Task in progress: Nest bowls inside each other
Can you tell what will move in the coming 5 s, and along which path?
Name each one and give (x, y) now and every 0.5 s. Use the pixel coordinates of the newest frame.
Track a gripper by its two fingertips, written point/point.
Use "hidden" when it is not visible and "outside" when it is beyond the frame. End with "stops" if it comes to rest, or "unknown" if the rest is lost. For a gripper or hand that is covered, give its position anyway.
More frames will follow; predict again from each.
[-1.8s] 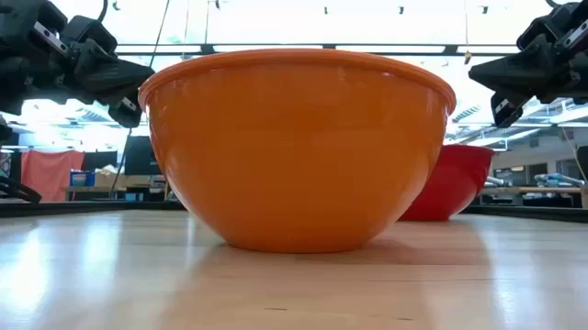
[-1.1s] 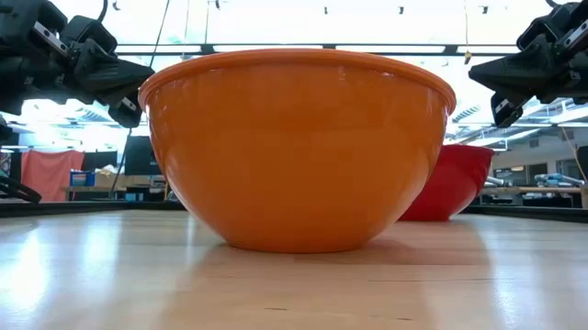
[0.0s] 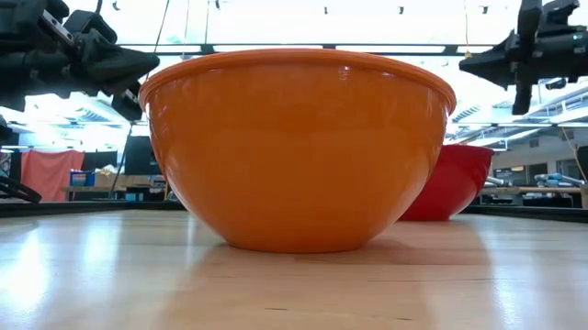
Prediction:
orange bowl: (297, 150) (297, 150) (297, 150) (297, 150) (277, 144) (244, 134) (219, 126) stops
large red bowl: (424, 182) (424, 182) (424, 182) (420, 182) (395, 177) (385, 174) (395, 176) (403, 178) (388, 176) (357, 173) (357, 173)
robot's left gripper: (161, 71)/(161, 70) (182, 101)/(181, 100) (234, 113)/(234, 112) (246, 158)/(247, 155) (218, 132)/(219, 129) (209, 127)/(211, 125) (190, 148)/(195, 147) (201, 136)/(205, 132) (205, 136)/(208, 131) (199, 125)/(196, 112) (199, 91)/(191, 69)
robot's right gripper: (459, 68)/(459, 69) (465, 77)/(471, 80) (464, 139)/(482, 140) (458, 172)/(470, 173) (429, 169)/(431, 170) (398, 174)/(408, 180) (400, 148)/(417, 154) (385, 159)/(400, 165) (336, 188)/(346, 196) (316, 139)/(325, 146) (383, 100)/(391, 105)

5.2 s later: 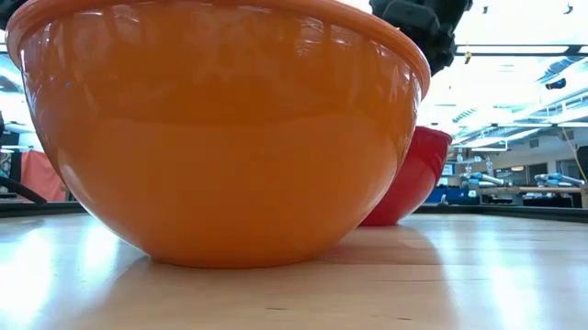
orange bowl: (219, 126) (211, 120) (159, 65) (292, 48) (327, 118) (326, 159) (327, 160) (327, 161) hidden hidden hidden
robot's left gripper: (198, 132)/(191, 106) (210, 168)/(207, 148) (210, 119)/(210, 118) (279, 59)/(279, 59) (298, 112)/(299, 111) (296, 121)/(300, 116) (248, 132)/(255, 127) (197, 136)/(201, 130) (115, 115)/(110, 102) (0, 80)/outside outside
robot's right gripper: (390, 99)/(398, 102) (393, 106)/(400, 107) (399, 108)/(404, 107) (436, 102)/(440, 99) (470, 80)/(477, 80) (475, 107)/(484, 105) (436, 117)/(445, 118) (322, 82)/(329, 90) (272, 135)/(281, 139) (287, 76)/(296, 81) (316, 81)/(325, 84)

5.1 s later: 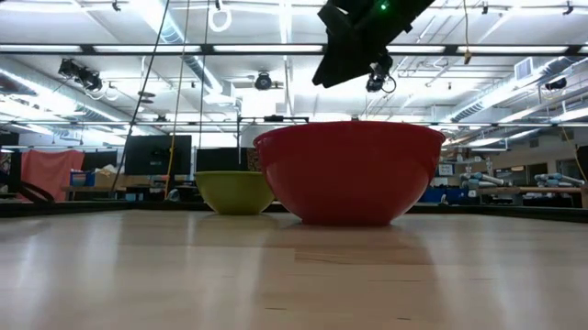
lime green bowl: (238, 192) (238, 192) (238, 192) (238, 192) (238, 192) (238, 192) (239, 190) (240, 186) (241, 182) (300, 134) (366, 134)
robot's left gripper: outside outside outside (140, 185)/(134, 185) (205, 120)/(201, 118) (232, 106)/(230, 106) (236, 136)/(236, 138) (219, 158)/(222, 160) (219, 158)/(222, 161) (213, 161)/(216, 163) (220, 154)/(222, 156)
robot's right gripper: (316, 82)/(326, 85) (316, 80)/(325, 83) (343, 78)/(351, 82) (350, 65)/(360, 68) (303, 131)/(313, 138) (280, 159)/(290, 165) (277, 173)/(288, 179) (271, 172)/(280, 179) (279, 178)/(279, 179) (313, 107)/(313, 107) (381, 97)/(381, 97)

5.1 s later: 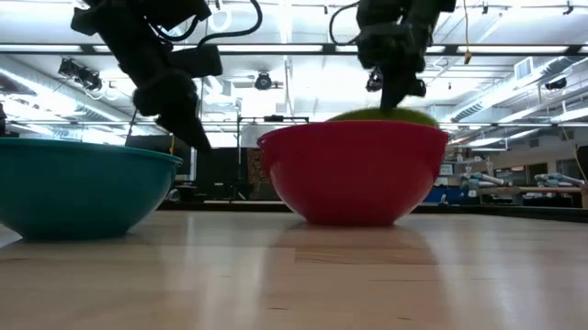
teal bowl: (67, 188) (67, 188) (67, 188) (67, 188) (154, 133) (280, 92) (342, 115) hidden hidden hidden hidden
robot's left gripper: (215, 157)/(216, 159) (193, 122)/(186, 119) (156, 126)/(143, 120) (126, 179)/(114, 176) (154, 160)/(154, 160) (276, 37)/(276, 37) (318, 121)/(319, 120) (313, 106)/(317, 98) (303, 93)/(309, 86) (271, 108)/(277, 105) (245, 121)/(251, 122)
robot's right gripper: (385, 110)/(385, 110) (372, 137)/(374, 142) (389, 113)/(393, 116) (383, 114)/(388, 118) (379, 89)/(383, 92) (406, 59)/(407, 63) (471, 67)/(470, 73) outside/(578, 123) outside outside (476, 39)/(476, 40)

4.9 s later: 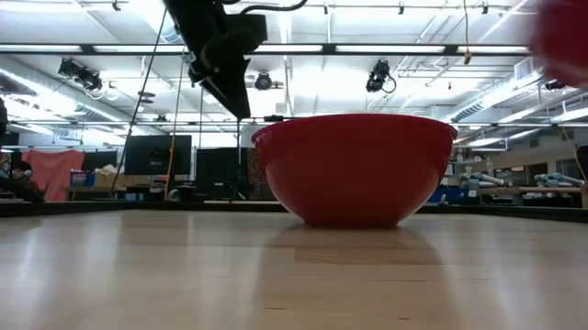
small red bowl: (581, 39) (345, 115) hidden hidden hidden hidden hidden hidden hidden hidden hidden
robot's left gripper: (244, 121)/(250, 122) (255, 120)/(261, 120) (243, 146)/(247, 148) (225, 96)/(228, 98) (213, 60)/(213, 49) (168, 34)/(164, 22) (163, 69)/(159, 59) (155, 79)/(151, 70) (154, 69)/(151, 60) (160, 85)/(157, 76) (161, 90)/(158, 80)
robot's right gripper: outside (369, 108)/(370, 109) (363, 134)/(370, 139) (417, 55)/(422, 68) outside/(437, 1) (470, 12)/(462, 29) (477, 38)/(471, 52) (477, 57)/(472, 67) (461, 67)/(457, 74) (458, 87)/(455, 94) (454, 92)/(453, 97)

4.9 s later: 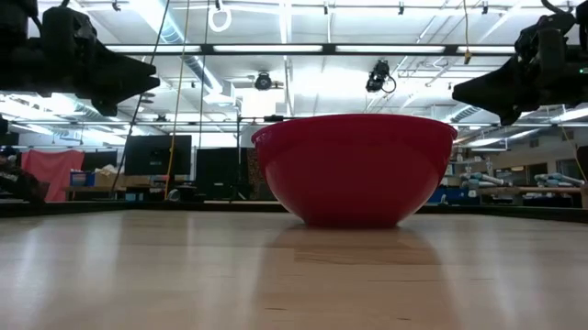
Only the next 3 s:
robot's left gripper: (161, 89)/(158, 79) (161, 88)/(154, 81) (159, 96)/(149, 89) stops

